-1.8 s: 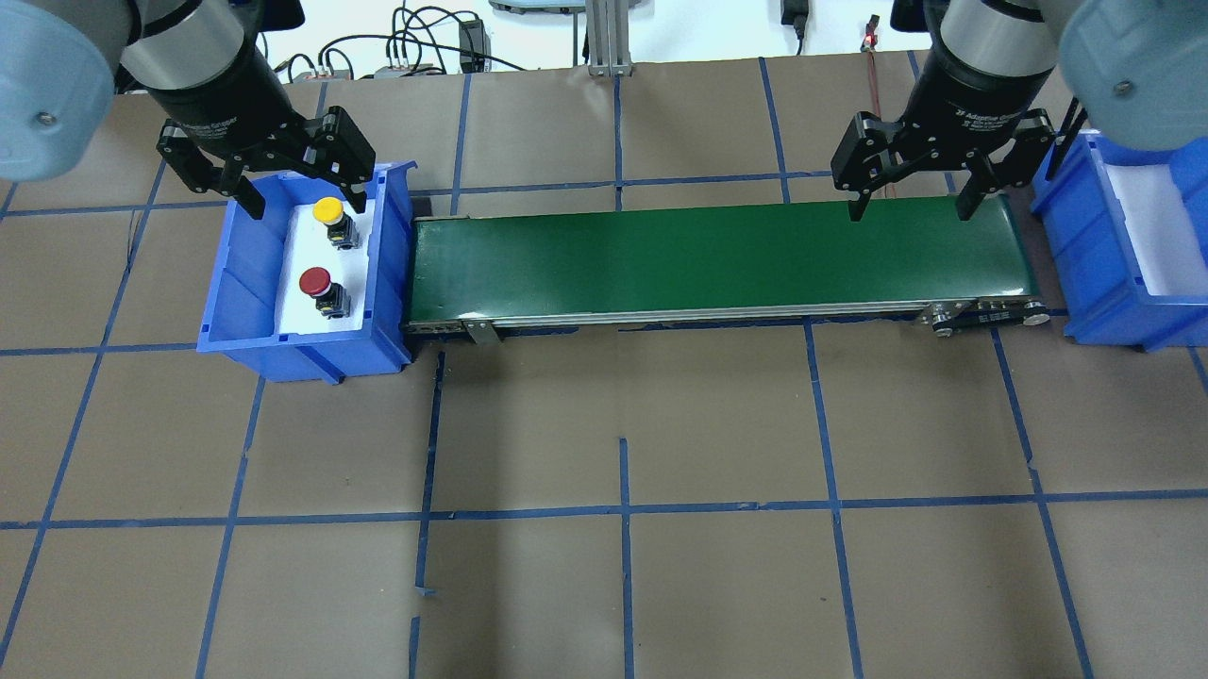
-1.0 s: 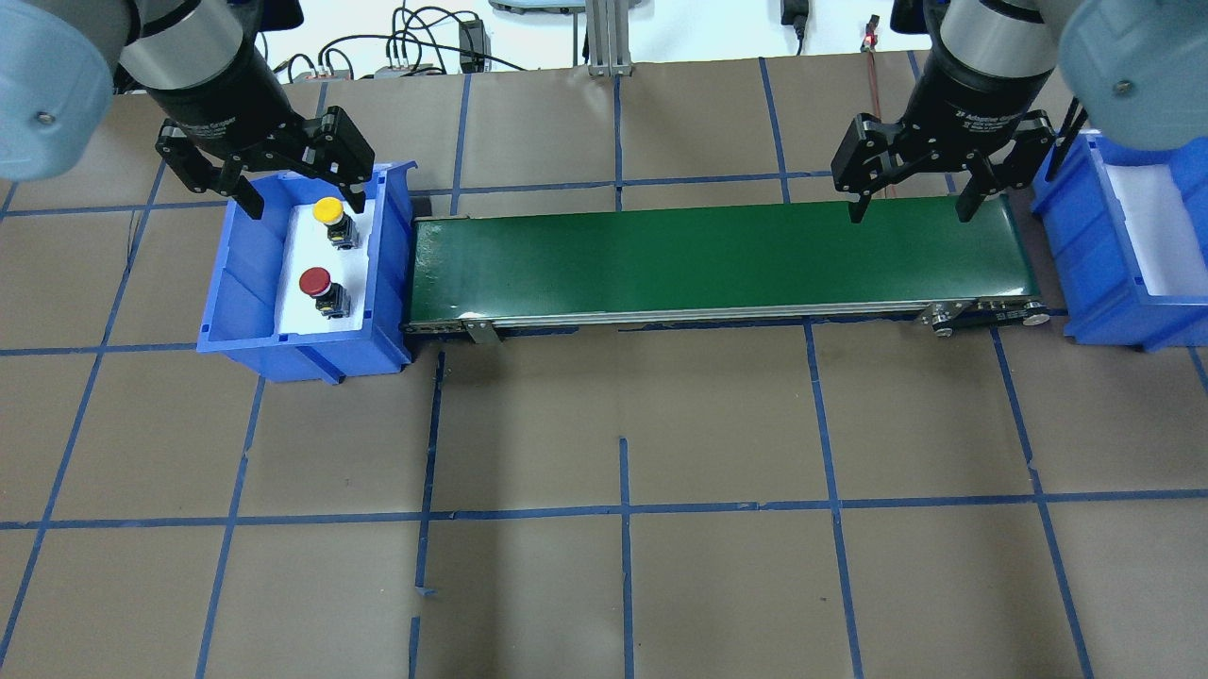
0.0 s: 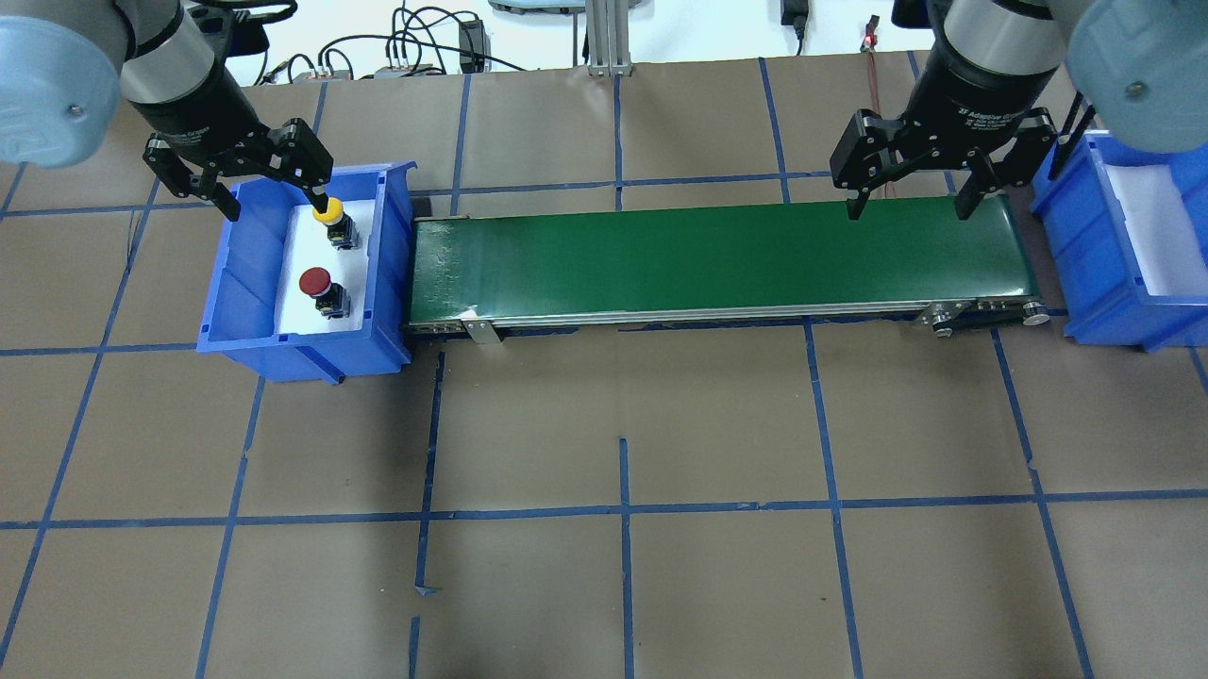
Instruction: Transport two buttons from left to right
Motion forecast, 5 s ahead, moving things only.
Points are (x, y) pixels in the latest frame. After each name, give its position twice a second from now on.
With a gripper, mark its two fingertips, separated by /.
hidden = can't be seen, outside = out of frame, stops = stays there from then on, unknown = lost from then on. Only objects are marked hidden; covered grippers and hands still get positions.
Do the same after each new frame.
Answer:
red push button: (323, 292) (323, 292) (323, 292) (323, 292) (322, 292) (314, 286) (302, 272) (325, 213) (388, 202) (436, 220) (473, 241)
robot's left gripper: (236, 212)/(314, 205) (237, 253)/(309, 244) (267, 274)/(335, 267) (282, 280)/(347, 274) (303, 287)/(345, 283) (309, 283)/(333, 281) (286, 256)/(311, 254) (307, 206)/(334, 205) (397, 201)/(424, 199) (453, 224)/(477, 224) (461, 236)/(486, 237)
robot's right gripper: (855, 213)/(954, 213) (855, 214)/(954, 215) (856, 216)/(955, 216) (857, 216)/(956, 215) (863, 198)/(964, 198) (875, 183)/(980, 182) (877, 162)/(982, 161) (874, 165)/(977, 165) stops

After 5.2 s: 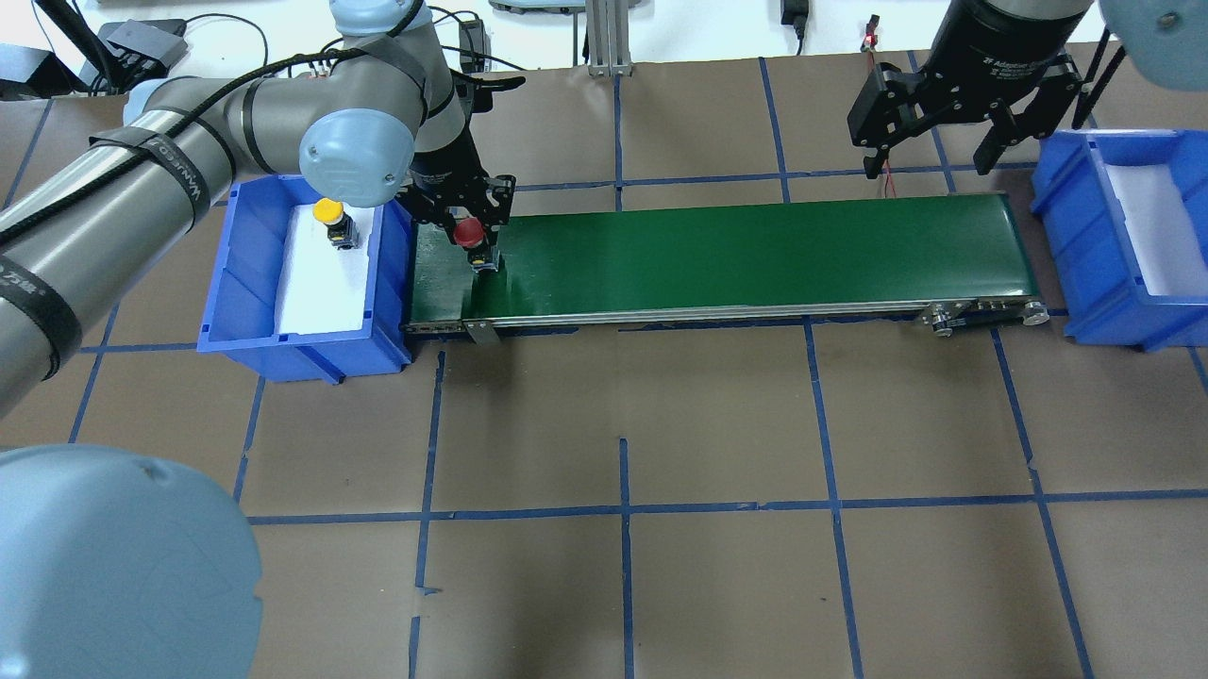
red push button: (476, 243) (494, 243) (505, 243) (513, 243) (524, 243) (535, 243) (549, 241) (561, 241) (570, 241) (580, 241) (591, 240)
yellow push button: (336, 223) (336, 223) (336, 223) (336, 223) (336, 223) (336, 222) (330, 219) (315, 197) (353, 188) (386, 201) (415, 219)
robot's left gripper: (456, 236)/(491, 236) (427, 194)/(497, 193) (319, 173)/(389, 164) (275, 184)/(341, 171) (293, 211)/(357, 198) (309, 230)/(359, 219) (321, 228)/(347, 222) (309, 206)/(334, 201) (334, 196)/(361, 192) (442, 229)/(469, 227) (454, 249)/(479, 248)
robot's right gripper: (873, 171)/(974, 168) (873, 170)/(974, 167) (875, 171)/(976, 168) (879, 174)/(978, 161) (896, 200)/(971, 155) (908, 209)/(945, 147) (902, 233)/(906, 169) (906, 239)/(896, 178) (912, 250)/(898, 191) stops

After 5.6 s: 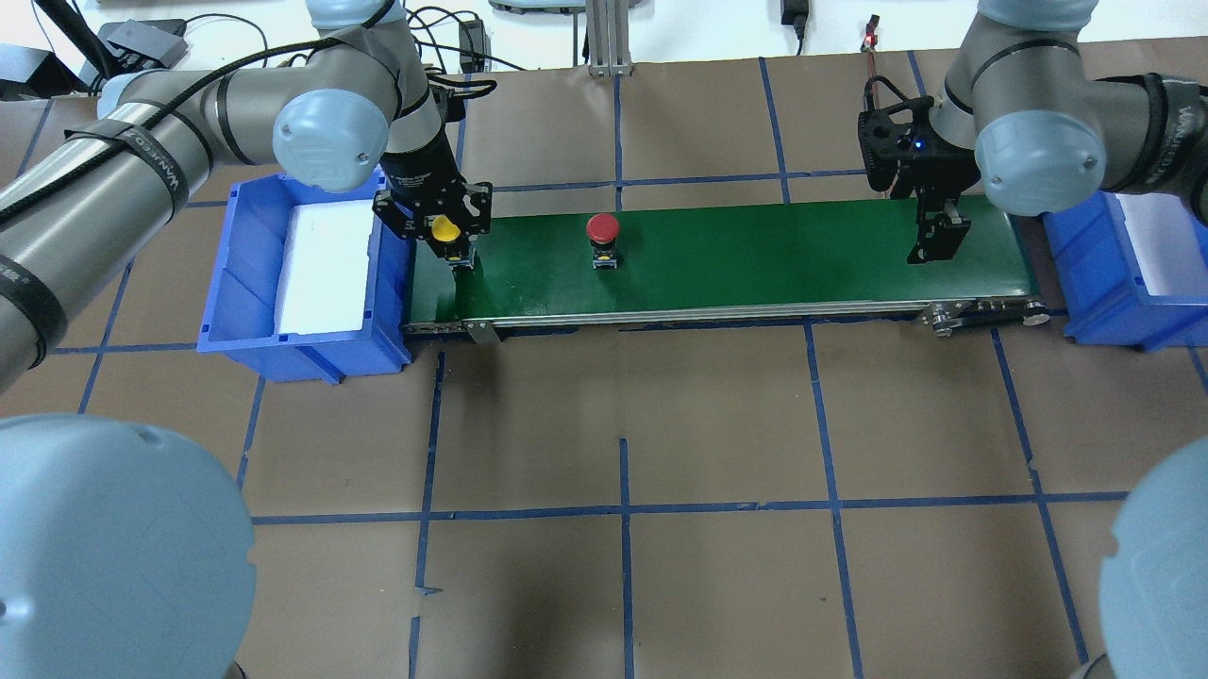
red push button: (604, 240) (616, 240) (625, 240) (636, 239) (647, 238) (658, 238) (668, 238) (679, 237) (691, 236) (702, 236) (711, 236)
yellow push button: (451, 241) (461, 243) (475, 243) (486, 243) (496, 242) (507, 241) (517, 241) (528, 241) (538, 240) (549, 240) (558, 240)
robot's left gripper: (443, 253)/(467, 251) (443, 251)/(478, 249) (412, 223)/(482, 219) (321, 187)/(407, 184) (204, 185)/(310, 183) (225, 197)/(324, 195) stops

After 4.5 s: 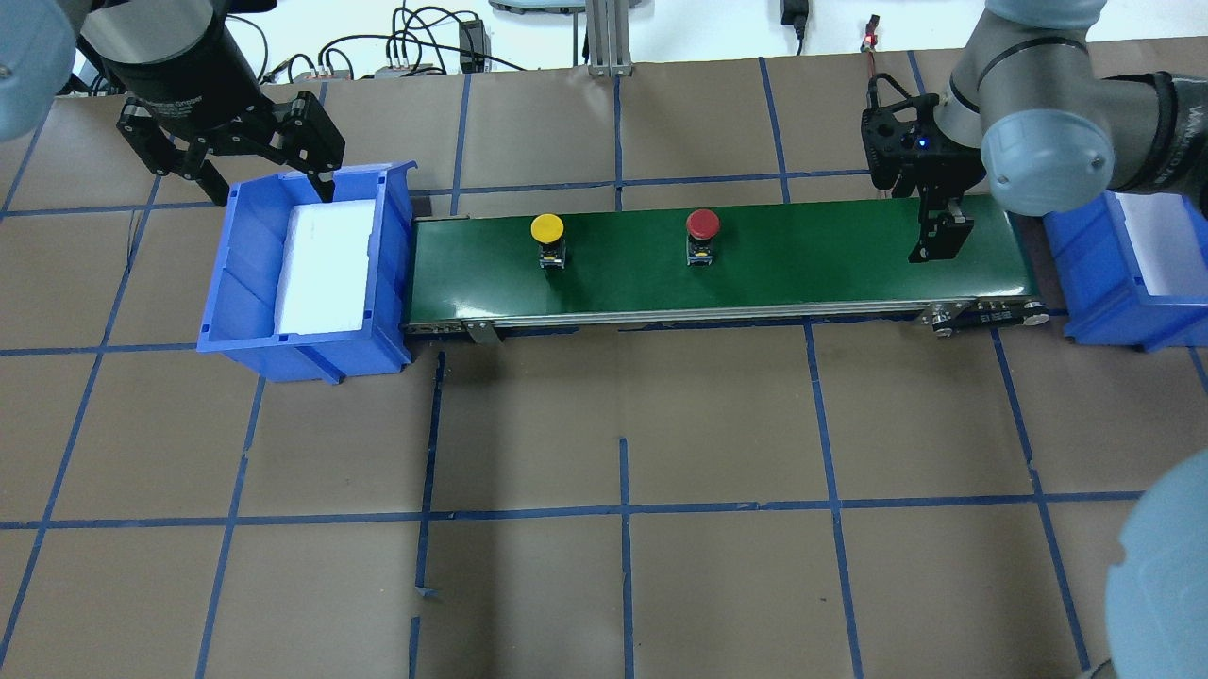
red push button: (702, 236) (711, 236) (724, 236) (736, 236) (745, 234) (756, 234) (768, 234) (778, 234) (788, 233) (800, 232) (810, 232)
yellow push button: (549, 240) (558, 240) (569, 240) (583, 240) (590, 238) (603, 238) (613, 238) (624, 238) (636, 237) (647, 236) (657, 236)

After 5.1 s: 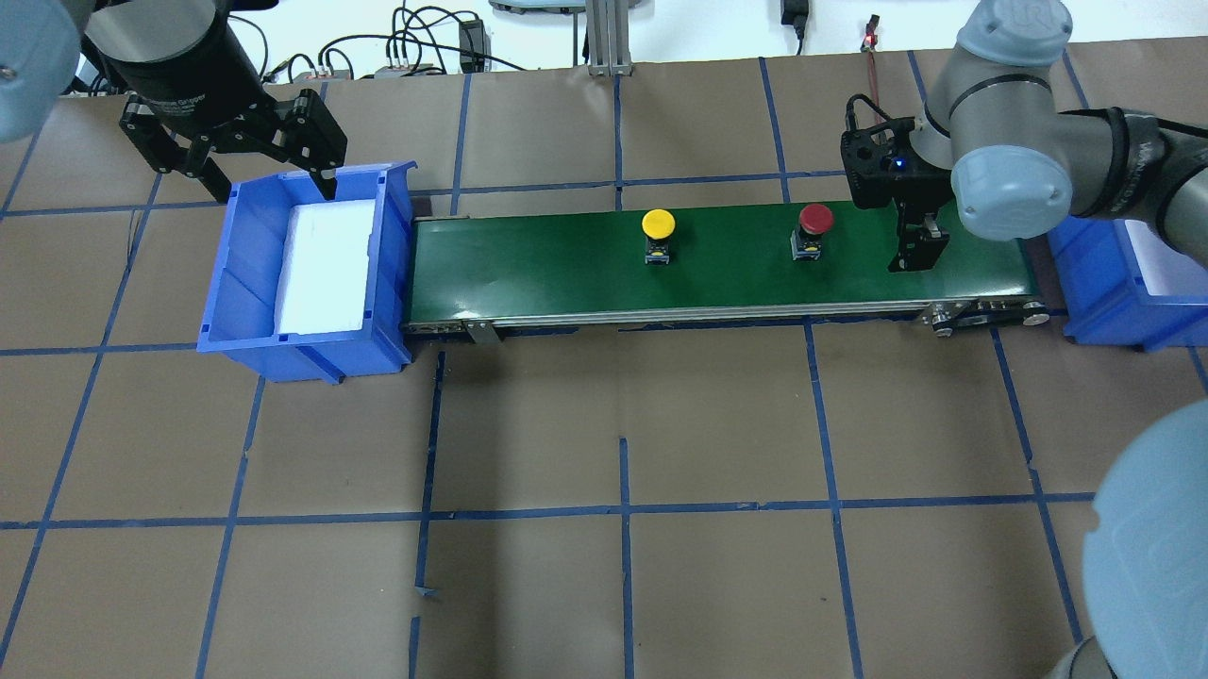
red push button: (812, 232) (823, 231) (835, 231) (846, 230) (857, 230) (869, 230) (879, 228) (890, 226) (923, 202) (1008, 151) (1122, 167)
yellow push button: (659, 236) (670, 235) (681, 234) (692, 234) (704, 234) (715, 234) (726, 233) (738, 232) (750, 232) (761, 231) (773, 230)
robot's right gripper: (895, 267)/(879, 208) (895, 268)/(879, 209) (895, 266)/(880, 208) (896, 264)/(881, 205) (895, 264)/(881, 205) (895, 264)/(881, 205) (895, 265)/(881, 206) (893, 262)/(882, 213) (904, 236)/(898, 209) (996, 176)/(991, 146) (1154, 179)/(1147, 149)

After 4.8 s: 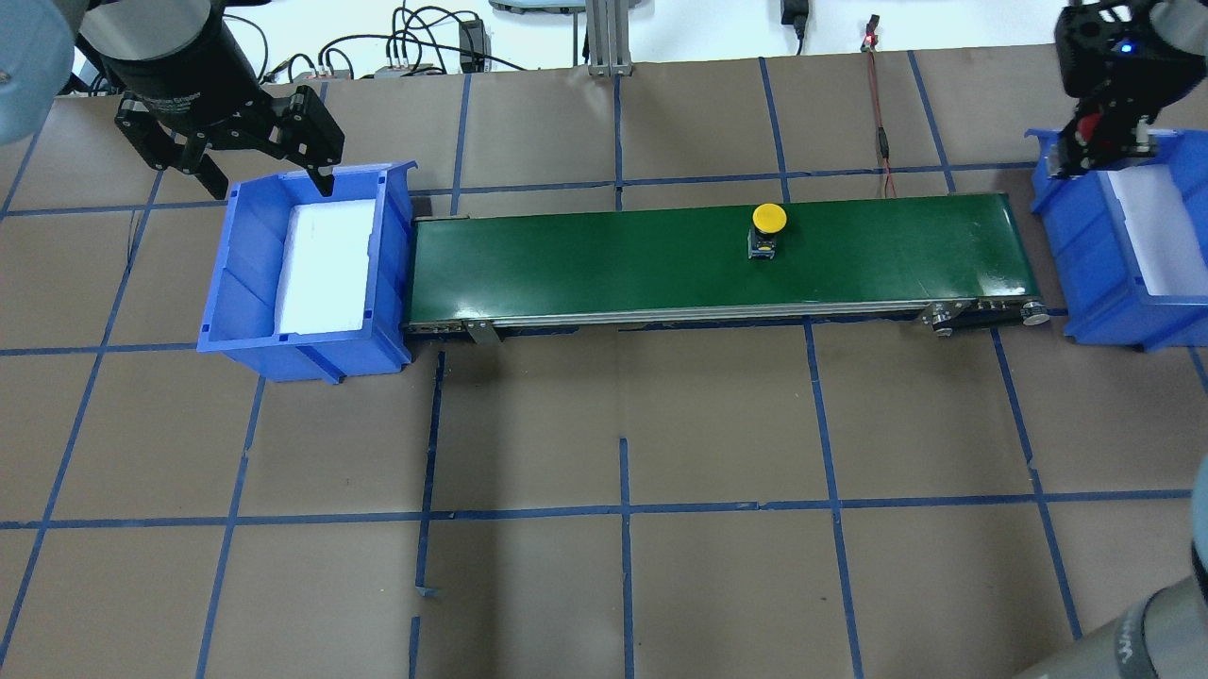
red push button: (1082, 143) (1178, 200) (1186, 239) stops
yellow push button: (766, 230) (782, 230) (792, 230) (803, 230) (815, 228) (824, 228) (834, 228) (844, 228) (858, 227) (872, 227) (884, 226)
robot's right gripper: (1097, 170)/(1092, 140) (1188, 211)/(1177, 182) (1189, 257)/(1176, 230) (1200, 257)/(1187, 230) outside/(1186, 217) outside (1096, 190)/(1063, 127) (993, 241)/(979, 181) (955, 255)/(942, 196) (941, 251)/(929, 192) (939, 251)/(927, 192)

